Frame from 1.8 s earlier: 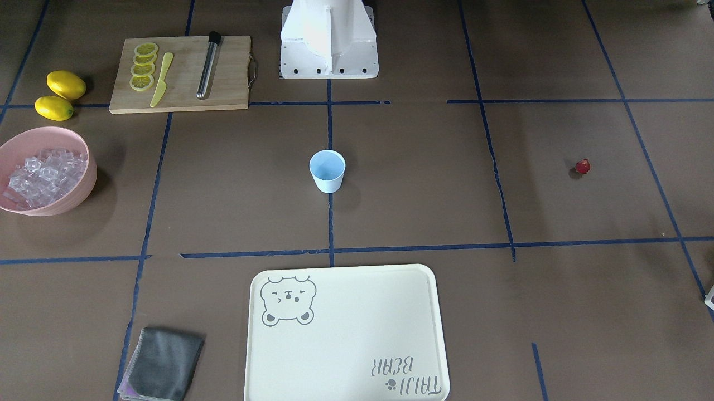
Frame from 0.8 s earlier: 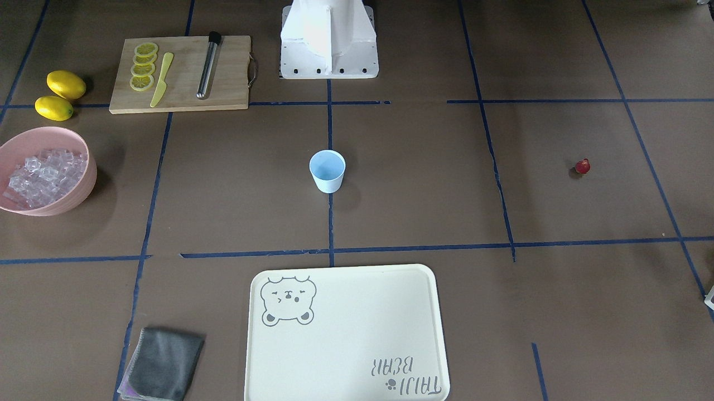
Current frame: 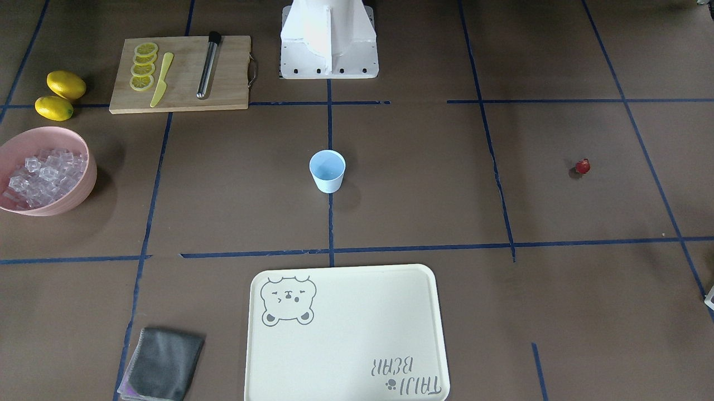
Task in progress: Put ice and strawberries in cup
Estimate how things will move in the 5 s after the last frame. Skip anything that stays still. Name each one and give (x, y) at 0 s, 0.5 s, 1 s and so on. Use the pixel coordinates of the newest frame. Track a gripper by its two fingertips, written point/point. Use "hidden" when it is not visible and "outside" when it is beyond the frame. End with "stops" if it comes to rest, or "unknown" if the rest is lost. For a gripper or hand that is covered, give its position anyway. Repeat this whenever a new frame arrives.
clear ice cube: (19, 182) (19, 182) (19, 182) (19, 182) (19, 182) (19, 182) (19, 182) (19, 182) (19, 182) (12, 167) (3, 148)
robot's right gripper: outside (2, 192)/outside (25, 178)/outside (28, 178)/outside (32, 180)/(1, 185) (31, 182)/(2, 187) (29, 182)/(4, 186) (31, 182)/(9, 185) (30, 182)/(16, 184) (29, 179)/(18, 181) (14, 151)/(2, 153)

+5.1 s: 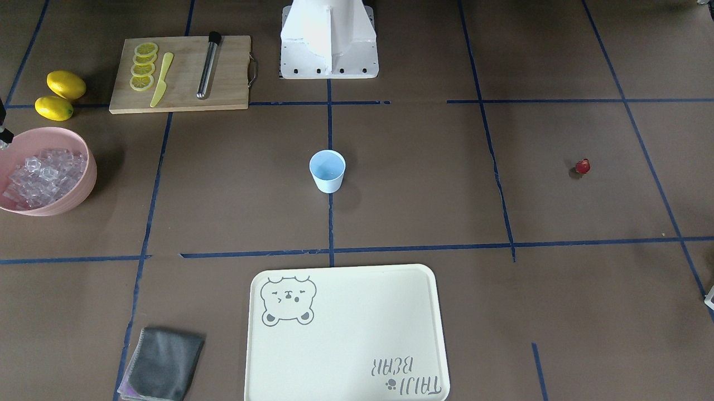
clear ice cube: (1, 144) (78, 138) (154, 132) (244, 132) hidden hidden hidden hidden hidden hidden hidden
robot's right gripper: (11, 142)/outside (29, 123)/(16, 126) (139, 125)/(125, 128) (255, 133)/(242, 135) (320, 149)/(309, 151) (335, 159)/(324, 161) (334, 161)/(324, 163) (338, 160)/(321, 163) (338, 160)/(320, 163) (345, 151)/(300, 157) (289, 131)/(236, 138)

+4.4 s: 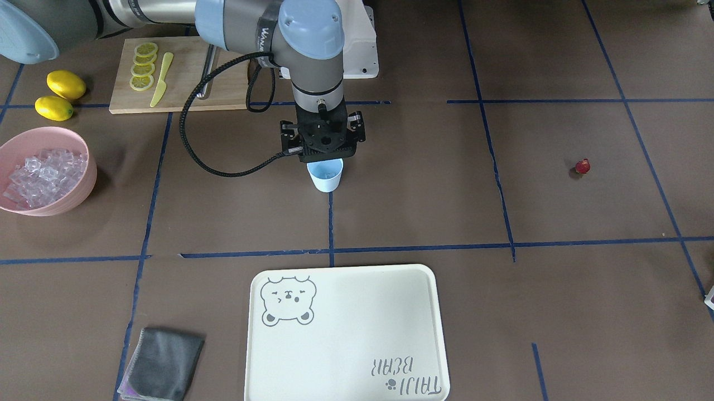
robot's right gripper: (347, 153)/(304, 159) (307, 134)/(256, 140) (189, 124)/(133, 135) (67, 133)/(9, 148) (20, 140)/outside (36, 159)/outside (54, 161)/(5, 173) (58, 157)/(10, 169) (59, 156)/(12, 168) (57, 158)/(16, 169) (54, 160)/(19, 169)

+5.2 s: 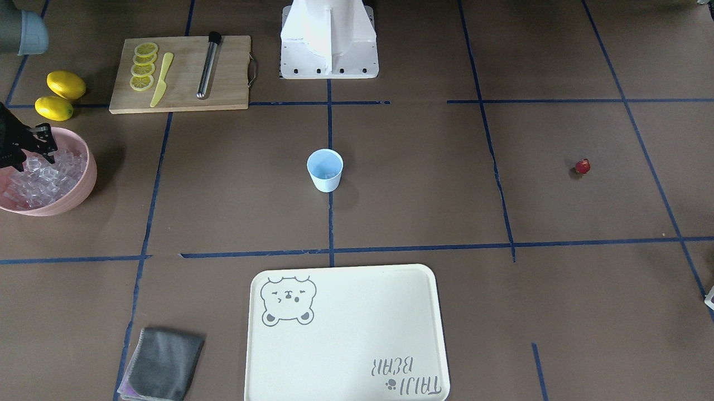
clear ice cube: (36, 166) (36, 166) (35, 165) (24, 153) (13, 140) (7, 129) (29, 119) (112, 108) (195, 97) (268, 111) (302, 132)
robot's left gripper: outside outside outside outside outside outside outside outside/(709, 100) outside/(686, 107) outside/(675, 113) outside/(675, 113)
robot's right gripper: (53, 160)/(22, 168) (52, 161)/(25, 168) (50, 162)/(27, 168) (42, 163)/(31, 166) (32, 150)/(20, 152) (12, 122)/(0, 124) (35, 123)/(21, 126) (119, 112)/(105, 115) (206, 95)/(194, 98) (283, 110)/(272, 113) (326, 138)/(315, 140)

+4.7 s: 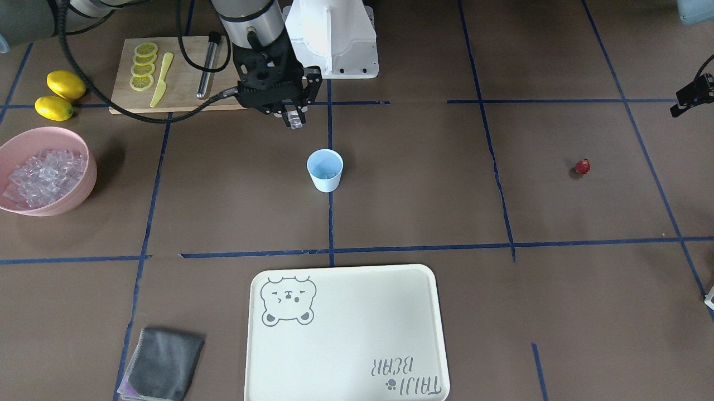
clear ice cube: (293, 119) (306, 140) (319, 160) hidden hidden hidden hidden hidden hidden hidden hidden
robot's left gripper: outside/(675, 113) outside/(675, 113) (711, 115)/(669, 114) (709, 115)/(667, 115) (709, 116)/(667, 115) (709, 116)/(667, 115) (709, 116)/(667, 115) (709, 116)/(667, 115) (708, 116)/(667, 115) (691, 121)/(650, 121) (679, 125)/(638, 125)
robot's right gripper: (303, 121)/(292, 124) (331, 146)/(321, 148) (334, 164)/(324, 166) (333, 165)/(323, 167) (332, 163)/(322, 164) (333, 162)/(320, 164) (345, 156)/(308, 162) (325, 138)/(279, 145) (223, 139)/(171, 153) (127, 159)/(73, 177) (73, 172)/(21, 191)

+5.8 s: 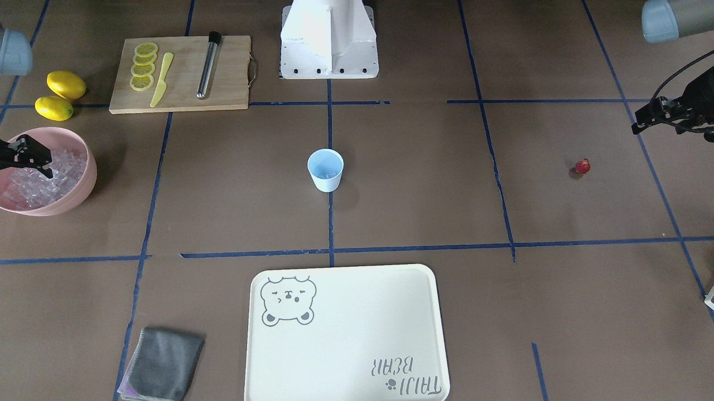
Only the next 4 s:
clear ice cube: (48, 174) (48, 174) (48, 174) (48, 174) (46, 165) (44, 151) (41, 138) (97, 129) (184, 121)
robot's left gripper: (676, 131)/(635, 130) (675, 131)/(635, 130) (675, 130)/(635, 130) (675, 130)/(635, 130) (675, 130)/(635, 130) (675, 130)/(635, 130) (675, 130)/(635, 130) (674, 132)/(634, 131) (662, 145)/(623, 145)
robot's right gripper: (50, 176)/(2, 192) (66, 169)/(21, 185) (68, 167)/(26, 181) (67, 168)/(29, 180) (61, 172)/(40, 179) (57, 172)/(46, 176) (52, 142)/(40, 146) (82, 134)/(69, 138) (197, 122)/(185, 126)

